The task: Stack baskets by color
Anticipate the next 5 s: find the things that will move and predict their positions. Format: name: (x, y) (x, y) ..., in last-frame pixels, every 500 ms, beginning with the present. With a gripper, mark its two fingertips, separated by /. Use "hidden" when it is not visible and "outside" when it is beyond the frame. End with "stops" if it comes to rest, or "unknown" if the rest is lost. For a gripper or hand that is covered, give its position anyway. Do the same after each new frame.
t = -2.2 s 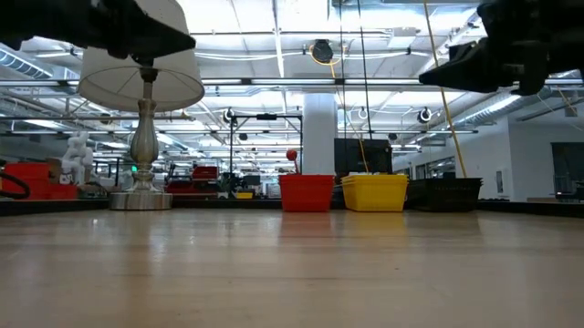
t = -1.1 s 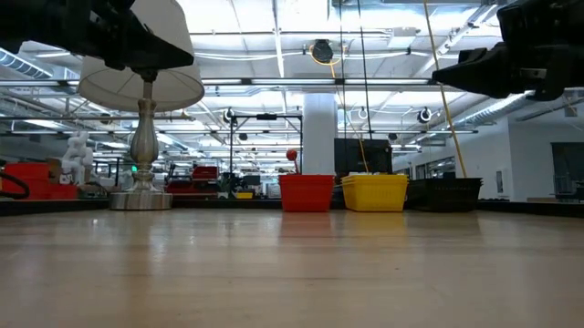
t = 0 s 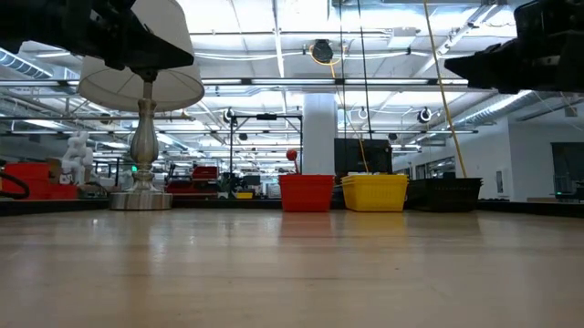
robot's left gripper: (194, 59)/(193, 58) (194, 59)/(193, 58) (194, 60)/(193, 58) (194, 59)/(193, 58) (194, 60)/(193, 59) (190, 54)/(189, 53) (160, 68)/(160, 68) (142, 65)/(142, 65) (132, 45)/(132, 45) (123, 55)/(123, 55) (130, 69)/(130, 69)
robot's right gripper: (448, 68)/(448, 68) (459, 77)/(459, 77) (464, 72)/(464, 72) (470, 76)/(470, 76) (472, 87)/(472, 87) (471, 87)/(471, 87) (470, 78)/(470, 78) stops

